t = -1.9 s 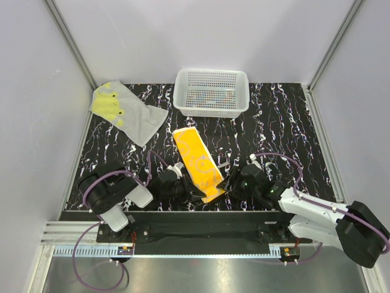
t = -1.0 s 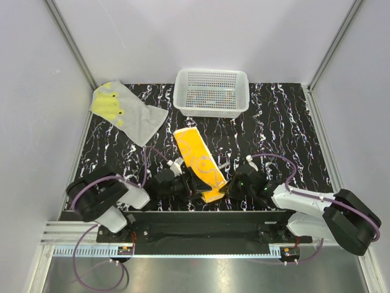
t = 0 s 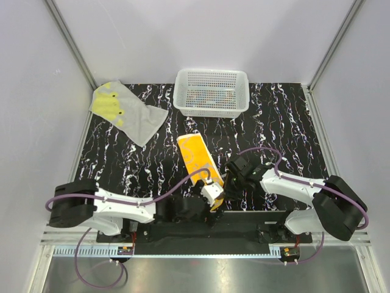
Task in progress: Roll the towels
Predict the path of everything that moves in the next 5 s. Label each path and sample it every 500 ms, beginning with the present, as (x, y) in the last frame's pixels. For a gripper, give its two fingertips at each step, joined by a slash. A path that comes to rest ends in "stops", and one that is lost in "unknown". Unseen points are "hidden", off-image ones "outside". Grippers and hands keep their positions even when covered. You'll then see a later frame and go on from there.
orange patterned towel: (202, 171) (202, 172) (203, 172) (206, 173) (209, 174) (210, 174) (208, 169) (210, 171) (208, 172) (213, 175) (211, 177)
robot's left gripper: (209, 196)/(223, 213) (211, 199)/(220, 212) (218, 205)/(218, 205) (222, 206)/(222, 207) (225, 208)/(225, 208) (225, 201)/(226, 201) (225, 194)/(225, 194) (225, 195)/(226, 195) (226, 198)/(227, 198) (218, 185)/(228, 189) (216, 190)/(229, 208)
robot's right gripper: (219, 198)/(221, 199) (220, 198)/(222, 199) (222, 198)/(224, 199) (223, 188)/(241, 197) (244, 174)/(262, 187) (237, 184)/(249, 193) (227, 187)/(238, 195) (226, 186)/(237, 195) (229, 190)/(229, 190) (233, 194)/(233, 194) (235, 196)/(235, 196)

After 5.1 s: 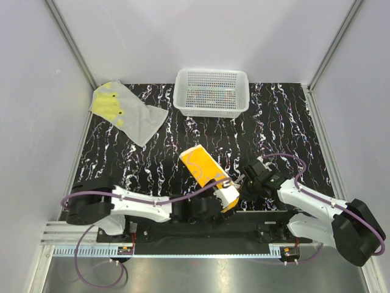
robot's left gripper: (215, 191)/(228, 210) (219, 195)/(229, 211) (226, 206)/(227, 208) (228, 206)/(229, 207) (226, 208)/(227, 210) (225, 206)/(226, 207) (224, 200)/(225, 200) (224, 205)/(225, 204) (223, 205)/(224, 204) (223, 204)/(224, 204) (221, 202)/(223, 202)
robot's right gripper: (235, 196)/(236, 196) (235, 197)/(235, 197) (236, 198)/(236, 198) (232, 192)/(247, 203) (243, 179)/(261, 191) (244, 175)/(260, 187) (231, 183)/(245, 192) (227, 184)/(240, 194) (226, 189)/(239, 199) (228, 192)/(238, 200) (230, 194)/(232, 196)

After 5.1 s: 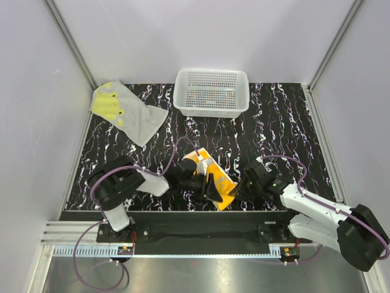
robot's left gripper: (218, 200)/(222, 200) (212, 194)/(221, 202) (216, 202)/(223, 214) (220, 200)/(228, 215) (224, 204)/(226, 207) (225, 205)/(226, 206) (224, 207)/(225, 208) (220, 201)/(221, 201) (222, 196)/(222, 196) stops
robot's right gripper: (230, 194)/(233, 196) (230, 195)/(233, 196) (230, 195)/(232, 196) (230, 195)/(232, 196) (231, 195)/(234, 197) (227, 190)/(243, 201) (239, 171)/(255, 184) (240, 170)/(255, 181) (232, 182)/(245, 193) (229, 184)/(240, 193) (228, 187)/(233, 191)

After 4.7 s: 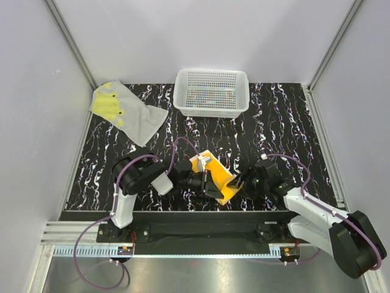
robot's left gripper: (223, 197)/(224, 197) (220, 196)/(223, 196) (208, 182)/(224, 193) (213, 191)/(227, 209) (223, 195)/(231, 206) (227, 198)/(229, 201) (227, 200)/(229, 203) (226, 198)/(228, 199) (221, 192)/(223, 192) stops
robot's right gripper: (228, 185)/(237, 193) (228, 187)/(232, 190) (229, 188)/(233, 192) (229, 189)/(234, 193) (230, 190)/(235, 194) (230, 190)/(237, 195) (236, 177)/(253, 189) (241, 172)/(257, 185) (230, 177)/(244, 188) (225, 183)/(237, 192) (224, 185)/(233, 191)

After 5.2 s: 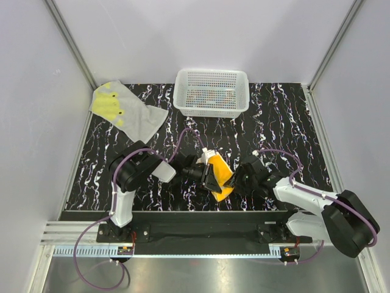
orange patterned towel: (217, 176) (215, 177) (214, 177) (213, 177) (216, 178) (219, 178) (226, 181) (231, 183) (230, 181) (228, 180) (226, 178)
robot's left gripper: (220, 192)/(222, 192) (211, 185)/(221, 188) (210, 189)/(223, 207) (216, 195)/(224, 209) (219, 197)/(221, 202) (218, 197)/(220, 201) (220, 198)/(223, 201) (226, 197)/(228, 198) (222, 196)/(225, 197) (220, 194)/(226, 195) (213, 181)/(225, 196)
robot's right gripper: (225, 185)/(231, 189) (226, 186)/(229, 188) (224, 188)/(228, 191) (223, 189)/(228, 192) (223, 188)/(233, 194) (231, 178)/(248, 189) (241, 164)/(259, 176) (235, 176)/(250, 185) (230, 185)/(245, 194) (232, 186)/(239, 190) (229, 184)/(238, 190)

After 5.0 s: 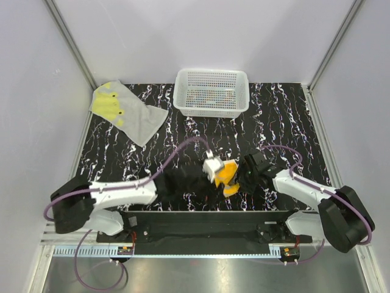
orange patterned towel: (226, 178) (222, 175) (221, 173) (224, 176) (230, 183) (235, 190) (232, 192) (229, 192) (225, 196) (229, 198) (237, 200)
robot's left gripper: (213, 181)/(225, 196) (214, 187)/(225, 206) (216, 183)/(224, 193) (220, 186)/(220, 186) (227, 199)/(228, 200) (225, 200)/(226, 201) (222, 199)/(223, 200) (218, 198)/(219, 198) (216, 189)/(217, 189) (213, 176)/(224, 175) (200, 166)/(213, 167)
robot's right gripper: (229, 184)/(238, 190) (223, 181)/(233, 188) (221, 180)/(232, 187) (221, 179)/(232, 186) (235, 174)/(253, 184) (246, 163)/(263, 174) (224, 185)/(234, 187) (220, 191)/(231, 193) (215, 189)/(227, 191) (212, 200)/(220, 202) (216, 198)/(231, 200)

